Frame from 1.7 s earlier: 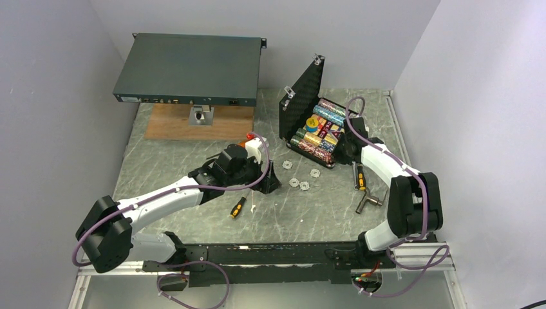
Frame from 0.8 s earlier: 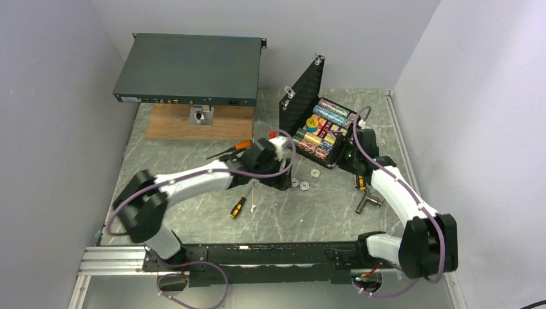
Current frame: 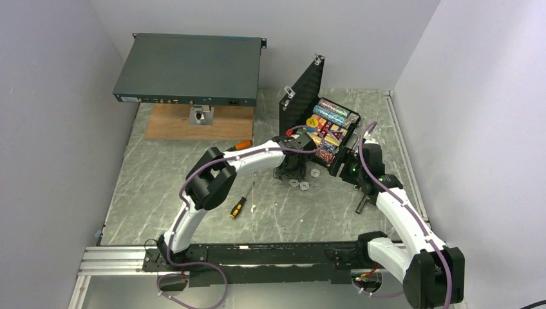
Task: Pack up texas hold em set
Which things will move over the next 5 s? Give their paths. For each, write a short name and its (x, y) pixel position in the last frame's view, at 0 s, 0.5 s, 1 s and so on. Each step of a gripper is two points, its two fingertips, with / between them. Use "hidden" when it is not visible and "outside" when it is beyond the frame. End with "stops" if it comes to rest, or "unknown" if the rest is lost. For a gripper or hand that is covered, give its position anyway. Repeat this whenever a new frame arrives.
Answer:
robot's left gripper: (282, 179)/(298, 181) (283, 180)/(299, 179) (283, 185)/(298, 183) (284, 186)/(295, 185) (284, 186)/(290, 186) (272, 183)/(285, 185) (276, 166)/(291, 171) (281, 165)/(291, 169) stops

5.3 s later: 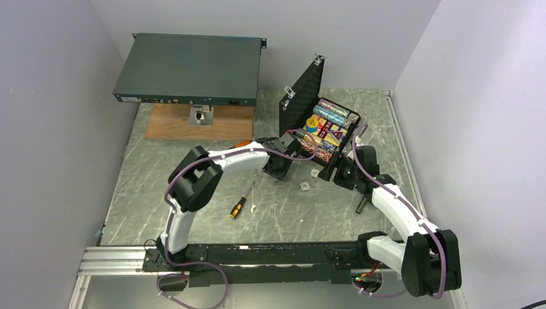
robot's left gripper: (273, 175)/(280, 178) (277, 181)/(283, 187) (285, 183)/(290, 190) (286, 185)/(289, 190) (269, 173)/(283, 186) (257, 178)/(272, 192) (256, 178)/(271, 191) (256, 179)/(271, 192) (257, 183)/(272, 196) (261, 187)/(278, 199) (260, 187)/(278, 199)
robot's right gripper: (319, 174)/(334, 180) (301, 177)/(312, 183) (286, 185)/(292, 188) (288, 186)/(288, 186) (341, 139)/(341, 139) (354, 119)/(354, 119) (353, 123)/(354, 123) (350, 119)/(356, 121) (311, 146)/(332, 149) (305, 167)/(321, 167) (304, 173)/(321, 173)

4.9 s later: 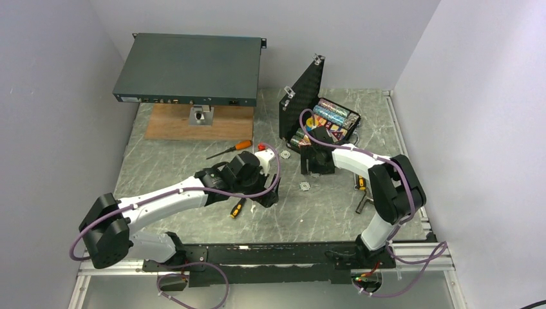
robot's left gripper: (260, 187)/(278, 199) (260, 186)/(278, 198) (258, 183)/(276, 194) (246, 179)/(263, 181) (248, 182)/(265, 183) (249, 182)/(265, 183) (248, 183)/(265, 184) (248, 183)/(265, 184) (249, 182)/(264, 181) (252, 184)/(263, 177) (266, 184)/(268, 176)
robot's right gripper: (304, 172)/(321, 172) (307, 172)/(318, 172) (308, 171)/(316, 170) (300, 170)/(312, 168) (299, 173)/(309, 171) (298, 177)/(309, 174) (296, 174)/(306, 171) (297, 174)/(305, 172) (296, 174)/(303, 171) (285, 175)/(291, 172) (273, 184)/(278, 179)

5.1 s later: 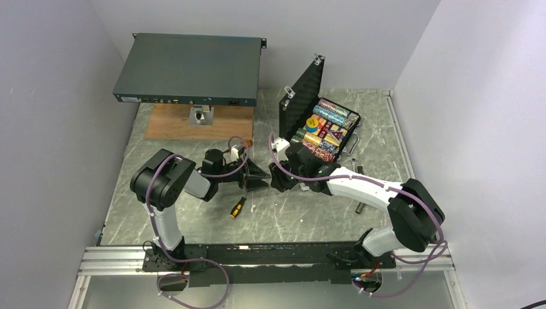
robot's left gripper: (268, 185)/(271, 177) (271, 184)/(273, 179) (273, 184)/(274, 181) (273, 184)/(273, 184) (272, 182)/(272, 182) (273, 180)/(273, 180) (273, 181)/(273, 181) (263, 179)/(273, 177) (251, 182)/(264, 182) (248, 185)/(262, 185) (246, 185)/(260, 186)
robot's right gripper: (272, 184)/(278, 179) (271, 185)/(277, 180) (270, 185)/(276, 180) (271, 185)/(274, 182) (278, 179)/(286, 176) (275, 183)/(278, 183) (277, 182)/(277, 182) (295, 166)/(296, 166) (354, 138)/(354, 138) (355, 123)/(355, 123) (353, 123)/(353, 123)

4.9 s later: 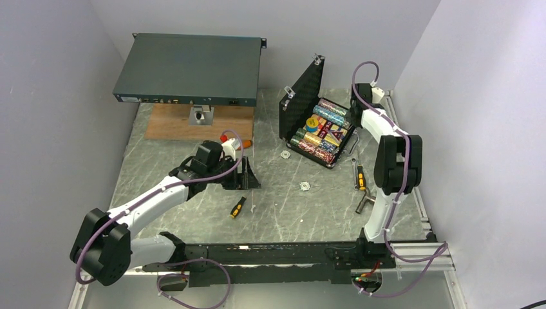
white poker chip: (286, 154) (286, 154) (286, 154) (286, 154) hidden hidden hidden hidden (289, 190) (289, 190) hidden
robot's left gripper: (246, 185)/(260, 186) (246, 185)/(260, 185) (245, 185)/(260, 185) (244, 191)/(258, 192) (234, 201)/(248, 201) (229, 207)/(244, 206) (228, 208)/(243, 207) (229, 207)/(244, 206) (234, 206)/(249, 205) (251, 217)/(266, 219) (253, 208)/(270, 210)
robot's right gripper: (353, 122)/(353, 122) (351, 126)/(352, 127) (346, 121)/(356, 126) (294, 141)/(308, 140) (283, 153)/(288, 152) (280, 152)/(285, 151) (279, 151)/(283, 150) (287, 173)/(292, 172) (291, 192)/(303, 191) (301, 187)/(314, 188) (284, 196)/(300, 192)

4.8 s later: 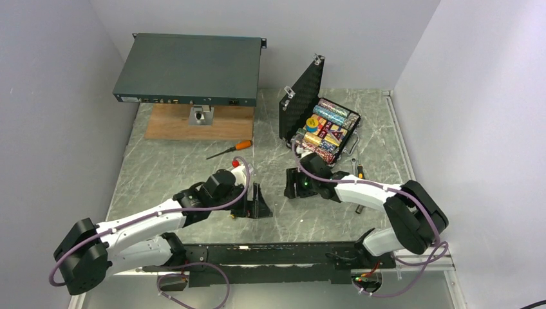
robot's left gripper: (256, 212)/(272, 214) (244, 204)/(262, 205) (245, 199)/(265, 201) (272, 183)/(293, 192) (285, 184)/(303, 193) (282, 186)/(300, 195) (284, 186)/(297, 193) (285, 187)/(295, 192) (286, 188)/(293, 192) (285, 190)/(293, 194) (270, 191)/(277, 195)
robot's right gripper: (285, 193)/(298, 191) (279, 194)/(299, 188) (295, 181)/(311, 180) (339, 167)/(356, 174) (343, 166)/(361, 173) (340, 167)/(359, 173) (338, 167)/(357, 174) (336, 168)/(355, 174) (335, 168)/(353, 174) (321, 177)/(339, 180) (310, 190)/(327, 191)

